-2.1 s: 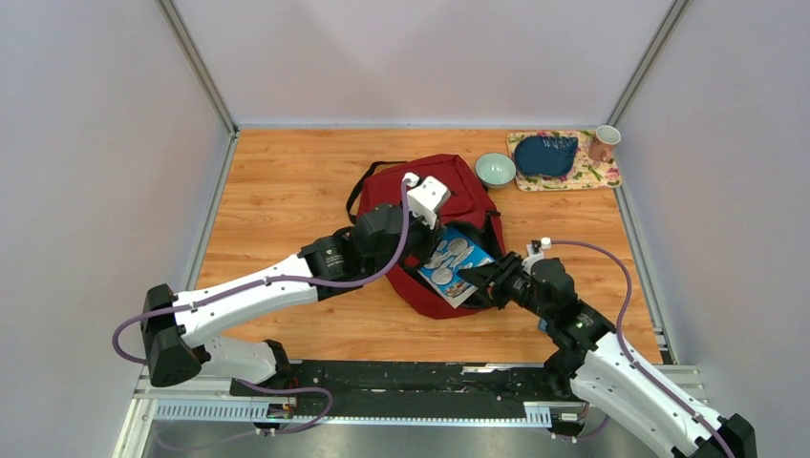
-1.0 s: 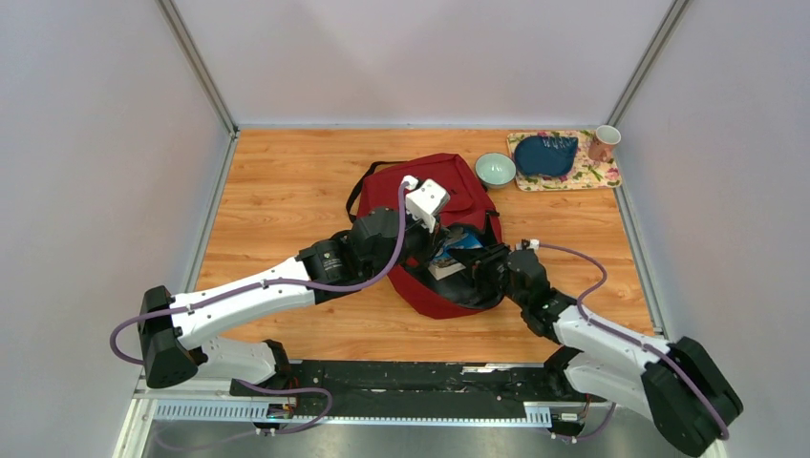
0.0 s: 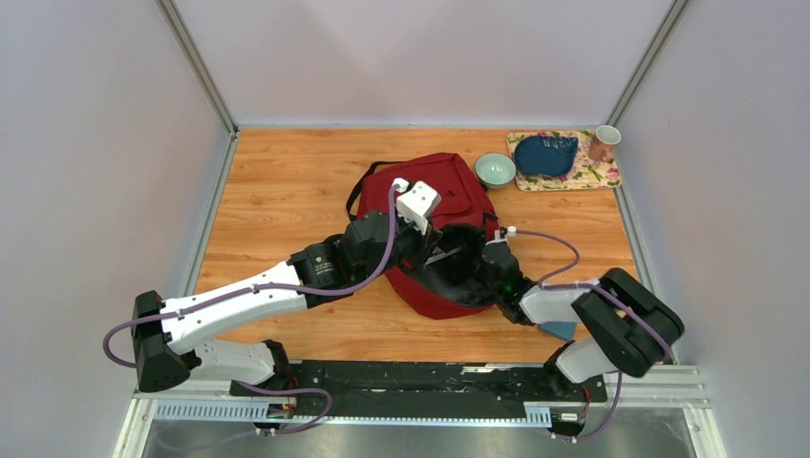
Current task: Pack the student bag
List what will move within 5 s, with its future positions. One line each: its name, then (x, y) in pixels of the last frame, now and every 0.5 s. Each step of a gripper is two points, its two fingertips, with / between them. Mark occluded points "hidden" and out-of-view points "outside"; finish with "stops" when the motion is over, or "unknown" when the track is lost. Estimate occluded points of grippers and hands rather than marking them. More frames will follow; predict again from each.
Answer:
robot's left gripper: (442, 233)/(442, 233) (442, 234)/(442, 234) (443, 236)/(443, 236) (442, 239)/(442, 239) (470, 271)/(470, 271) (447, 268)/(466, 285) (376, 258)/(403, 266) (365, 263)/(391, 265) (378, 266)/(399, 263) (382, 268)/(402, 264) (395, 266)/(395, 266)
robot's right gripper: (430, 235)/(435, 257) (435, 254)/(437, 257) (419, 236)/(419, 236) (469, 235)/(476, 247) (533, 261)/(547, 277) (512, 266)/(537, 282) (492, 256)/(517, 265) (510, 265)/(513, 265) (519, 277)/(519, 277) stops

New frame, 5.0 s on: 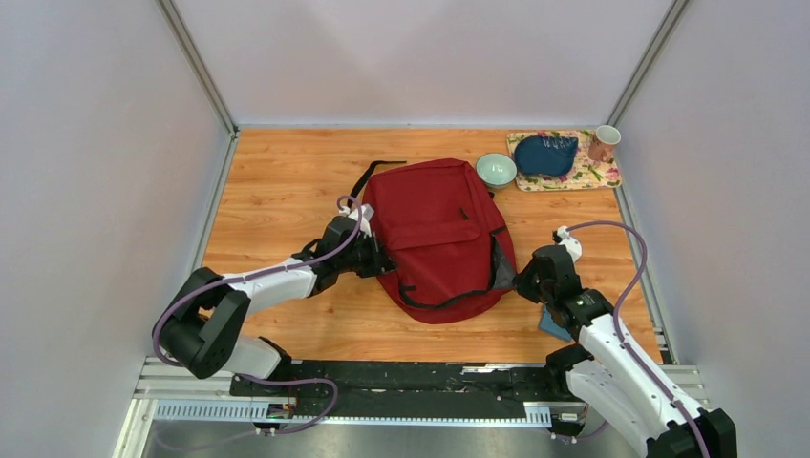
robot's left gripper: (395, 266)/(395, 266) (388, 266)/(396, 265) (392, 264)/(402, 264) (385, 272)/(397, 273) (388, 268)/(402, 270) (394, 270)/(394, 270) (381, 280)/(381, 280) (384, 269)/(401, 271) (384, 275)/(401, 279) (383, 276)/(400, 281) (385, 277)/(390, 279)

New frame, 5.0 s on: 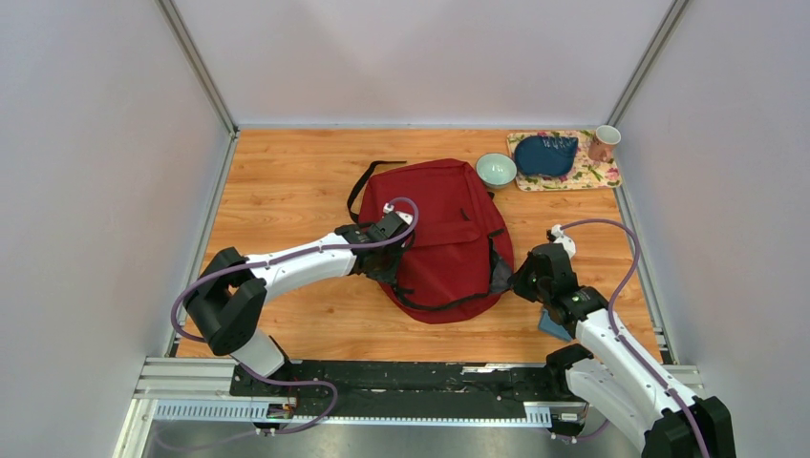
red backpack: (438, 240) (438, 240) (436, 240) (425, 242) stops
robot's left gripper: (385, 277)/(390, 279) (387, 273)/(394, 275) (381, 280)/(381, 280) (365, 286)/(365, 286) (365, 294)/(365, 294) (374, 294)/(374, 294) (376, 293)/(376, 293) (376, 294)/(376, 294) (382, 296)/(382, 296) stops
robot's right gripper: (510, 280)/(511, 280) (510, 280)/(511, 280) (503, 283)/(504, 284) (481, 266)/(482, 267) (471, 253)/(472, 254) (506, 269)/(515, 271) (462, 261)/(476, 262) (409, 291)/(422, 294) (394, 298)/(408, 303) (392, 300)/(401, 303) (396, 297)/(396, 297)

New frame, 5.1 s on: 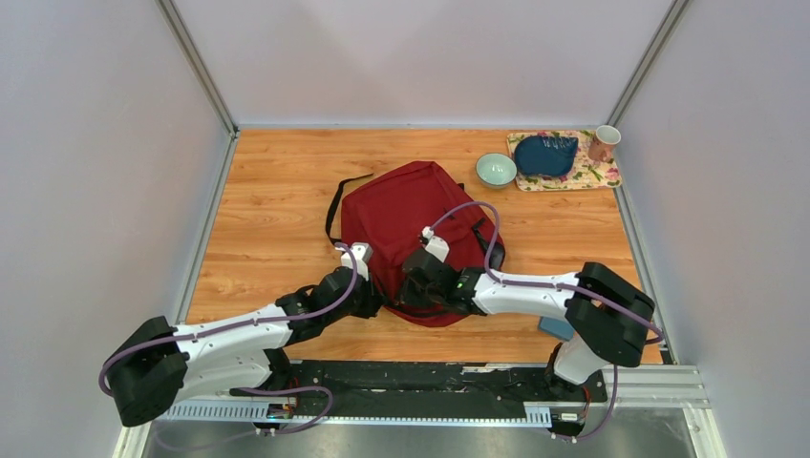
red backpack: (421, 243) (421, 243) (420, 243) (417, 245) (413, 247) (413, 247) (413, 247) (410, 248) (403, 250) stops
robot's left gripper: (385, 299)/(385, 299) (388, 300)/(388, 300) (382, 297)/(382, 297) (361, 290)/(361, 290) (342, 300)/(364, 298) (354, 312)/(373, 304) (377, 308)/(391, 298) (382, 301)/(382, 301) (355, 298)/(355, 298) (330, 285)/(350, 281) (357, 282)/(378, 294)
robot's right gripper: (398, 295)/(398, 295) (411, 297)/(411, 297) (438, 292)/(438, 292) (448, 291)/(448, 291) (433, 295)/(433, 295) (430, 298)/(430, 298) (427, 300)/(427, 300) (428, 300)/(428, 300) (439, 296)/(439, 296) stops

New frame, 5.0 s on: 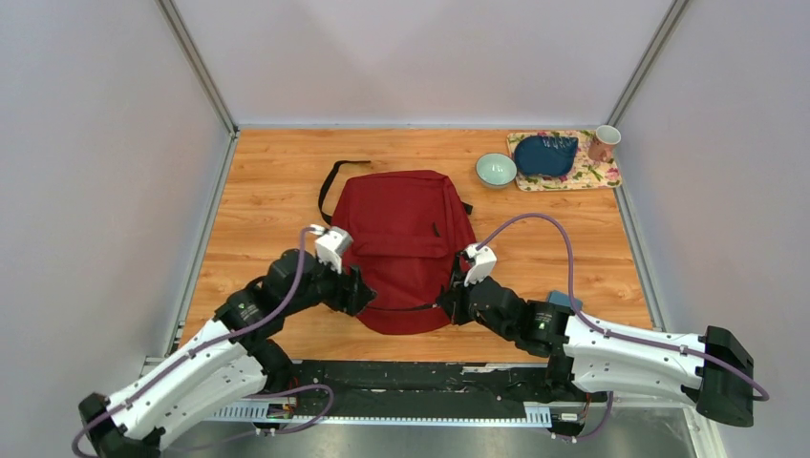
red backpack: (400, 252) (400, 252) (399, 252) (399, 253) (399, 253) (399, 253) (399, 253) (401, 255) (404, 265) stops
robot's left gripper: (356, 282)/(377, 293) (398, 286)/(413, 312) (412, 304)/(420, 323) (408, 316)/(408, 316) (387, 320)/(391, 325) (399, 290)/(416, 312) (427, 301)/(440, 326) (447, 316)/(447, 316) (446, 333)/(446, 333) (440, 338)/(440, 338) (414, 314)/(432, 340)
robot's right gripper: (438, 298)/(438, 298) (439, 298)/(439, 298) (439, 298)/(439, 298) (444, 292)/(444, 292) (457, 280)/(457, 280) (457, 286)/(457, 286) (459, 286)/(459, 286) (465, 286)/(465, 286) (473, 271)/(473, 271) (472, 258)/(472, 258) (478, 245)/(506, 250)

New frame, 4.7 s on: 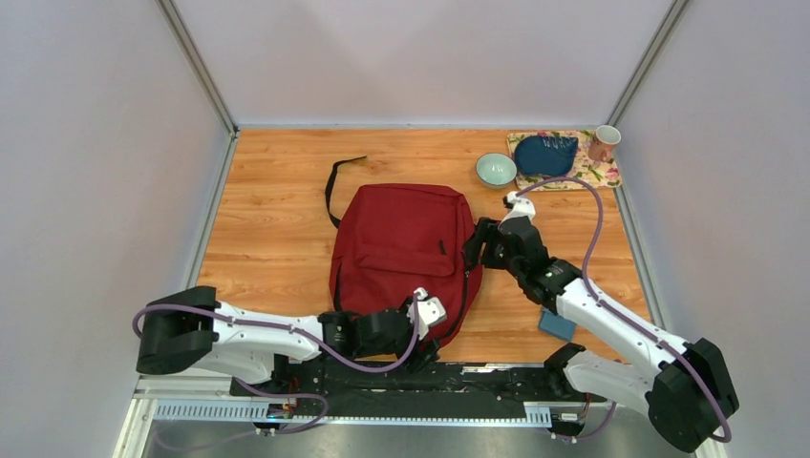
robot's left gripper: (425, 329)/(439, 355) (390, 291)/(413, 313) (359, 284)/(387, 299) (356, 285)/(384, 299) (362, 269)/(391, 281) (416, 242)/(440, 251) (431, 253)/(453, 257) (439, 251)/(457, 254) (448, 255)/(448, 255) stops
robot's right gripper: (465, 245)/(487, 247) (472, 262)/(497, 268) (457, 293)/(478, 302) (454, 288)/(471, 294) (460, 288)/(471, 293) (458, 289)/(471, 295) (460, 293)/(471, 298) (462, 296)/(472, 301) stops

